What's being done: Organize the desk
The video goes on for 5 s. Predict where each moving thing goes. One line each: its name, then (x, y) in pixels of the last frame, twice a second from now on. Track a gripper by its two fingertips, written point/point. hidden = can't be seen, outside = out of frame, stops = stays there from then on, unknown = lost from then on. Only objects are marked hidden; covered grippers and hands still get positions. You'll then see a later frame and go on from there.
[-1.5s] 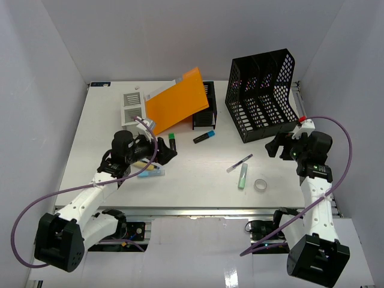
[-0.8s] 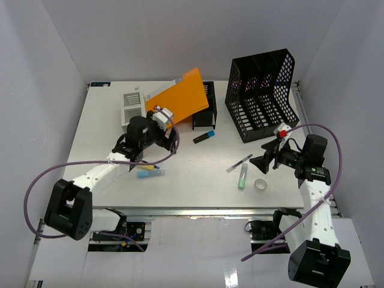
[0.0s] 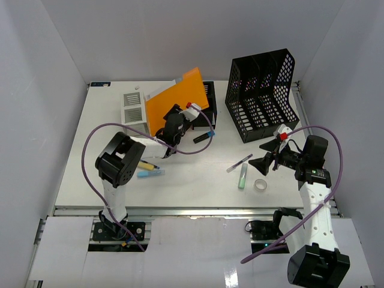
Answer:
orange folder: (175, 102) (173, 108) (172, 115) (170, 124) (173, 125) (173, 125) (173, 125) (173, 125) (172, 124) (182, 115) (208, 119)
black highlighter with green cap: (172, 143) (172, 143) (172, 143) hidden hidden hidden hidden hidden hidden (182, 144) (182, 144)
robot's left gripper: (173, 109)/(184, 116) (179, 108)/(180, 109) (176, 77)/(176, 77) (176, 73)/(177, 73) (183, 103)/(200, 109) (193, 107)/(212, 111) (184, 114)/(198, 118) (184, 119)/(191, 122) (186, 119)/(186, 119) (185, 95)/(185, 95) (200, 110)/(200, 110)
robot's right gripper: (248, 160)/(259, 146) (248, 160)/(259, 147) (248, 161)/(259, 147) (248, 159)/(257, 147) (247, 157)/(256, 147) (246, 159)/(255, 150) (246, 159)/(256, 150) (246, 159)/(256, 150) (246, 159)/(256, 150) (246, 159)/(256, 150) (245, 150)/(251, 140)

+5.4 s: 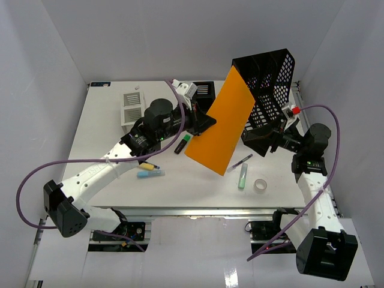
orange folder: (221, 121) (226, 114) (226, 114) (228, 112) (232, 113) (235, 118) (254, 91) (276, 77) (278, 78) (267, 81) (261, 77)
robot's left gripper: (216, 119)/(216, 119) (215, 116)/(215, 116) (213, 117)/(213, 117) (210, 117)/(210, 117) (204, 112)/(204, 112) (195, 114)/(210, 120) (167, 119)/(186, 126) (158, 134)/(177, 140) (158, 135)/(177, 142) (159, 136)/(178, 143) (161, 139)/(179, 146)
robot's right gripper: (244, 141)/(251, 130) (245, 135)/(252, 127) (248, 128)/(250, 122) (253, 114)/(251, 114) (253, 117)/(252, 116) (251, 125)/(251, 122) (265, 97)/(267, 95) (286, 86)/(289, 84) (285, 87)/(288, 86) (269, 90)/(271, 89) (263, 86)/(265, 85)

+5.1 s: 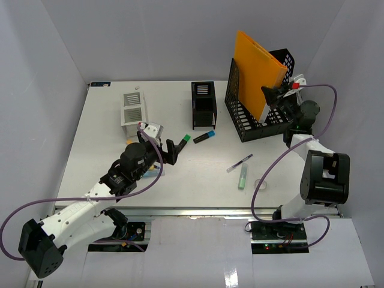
orange folder: (259, 77) (262, 76) (259, 79) (254, 91) (249, 92) (245, 94) stops
robot's left gripper: (161, 139)/(180, 146) (163, 140)/(181, 147) (165, 140)/(183, 147) (169, 146)/(186, 153) (175, 146)/(192, 150) (179, 137)/(190, 142) (178, 139)/(187, 143) (178, 141)/(185, 145) (175, 148)/(182, 151) (177, 148)/(181, 150) (176, 156)/(181, 158)
robot's right gripper: (262, 86)/(265, 85) (263, 87)/(266, 86) (261, 89)/(263, 88) (253, 103)/(266, 98) (260, 108)/(280, 98) (245, 147)/(257, 133) (245, 152)/(256, 136) (245, 152)/(256, 136) (246, 153)/(256, 138) (245, 155)/(254, 139) (235, 163)/(241, 146)

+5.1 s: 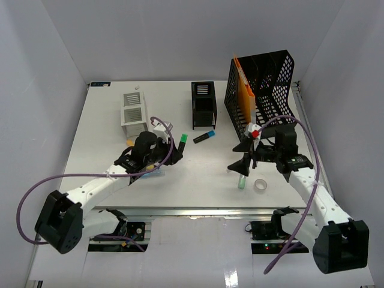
black highlighter with green cap: (182, 145) (180, 147) (179, 148) (182, 146) (185, 146) (187, 145) (201, 106) (206, 99) (206, 110) stops
robot's left gripper: (178, 154)/(182, 155) (176, 160)/(180, 161) (177, 157)/(180, 159) (181, 155)/(185, 156) (184, 152)/(188, 154) (180, 150)/(191, 153) (167, 148)/(181, 154) (167, 159)/(181, 163) (182, 146)/(194, 152) (194, 139)/(203, 146) (198, 133)/(205, 139)
robot's right gripper: (227, 166)/(232, 150) (202, 160)/(207, 147) (189, 141)/(199, 135) (181, 135)/(192, 131) (181, 138)/(185, 137) (181, 139)/(183, 138) (199, 92)/(202, 91) (202, 87)/(205, 86) (198, 98)/(212, 88) (225, 154)/(228, 134) (231, 163)/(232, 143)

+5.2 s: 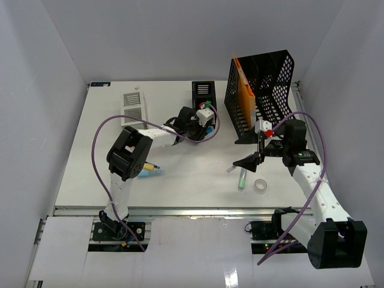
black highlighter with blue cap: (204, 134) (203, 141) (209, 147) (216, 148) (220, 145) (224, 140) (217, 120) (209, 103) (206, 103) (206, 109) (207, 112)
robot's left gripper: (200, 133)/(204, 137) (195, 146)/(199, 149) (207, 154)/(210, 157) (214, 151)/(217, 153) (218, 143)/(222, 146) (215, 143)/(224, 150) (193, 146)/(205, 156) (179, 164)/(192, 169) (175, 166)/(188, 170) (188, 170)/(198, 173) (220, 177)/(233, 179)
robot's right gripper: (232, 162)/(234, 142) (230, 159)/(234, 144) (219, 138)/(231, 132) (217, 132)/(226, 133) (218, 138)/(223, 138) (220, 139)/(222, 138) (219, 118)/(221, 115) (200, 96)/(202, 94) (197, 98)/(202, 94) (216, 113)/(228, 95) (250, 153)/(263, 139)

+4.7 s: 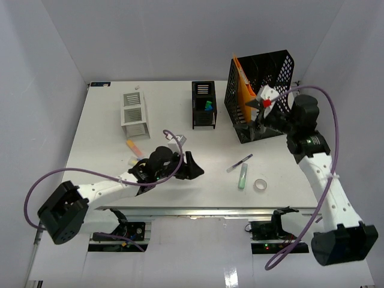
pale green highlighter: (242, 176) (242, 176) (242, 176) hidden hidden (211, 180) (211, 171) (210, 165) (210, 159) (201, 100) (203, 84)
dark pen with clear cap: (239, 163) (239, 163) hidden hidden (233, 157) stops
robot's left gripper: (195, 170)/(204, 172) (227, 178)/(240, 181) (238, 177)/(248, 179) (237, 179)/(242, 181) (212, 191)/(216, 191) (209, 184)/(213, 185) (210, 170)/(214, 171) (208, 168)/(212, 169) (203, 163)/(214, 166) (182, 159)/(193, 159) (166, 172)/(178, 168)
robot's right gripper: (232, 125)/(243, 105) (255, 150)/(269, 138) (260, 148)/(275, 137) (262, 147)/(277, 137) (258, 153)/(269, 141) (235, 168)/(239, 154) (213, 158)/(220, 150) (208, 154)/(210, 153) (207, 150)/(208, 149) (198, 91)/(200, 89) (199, 73)/(201, 71)

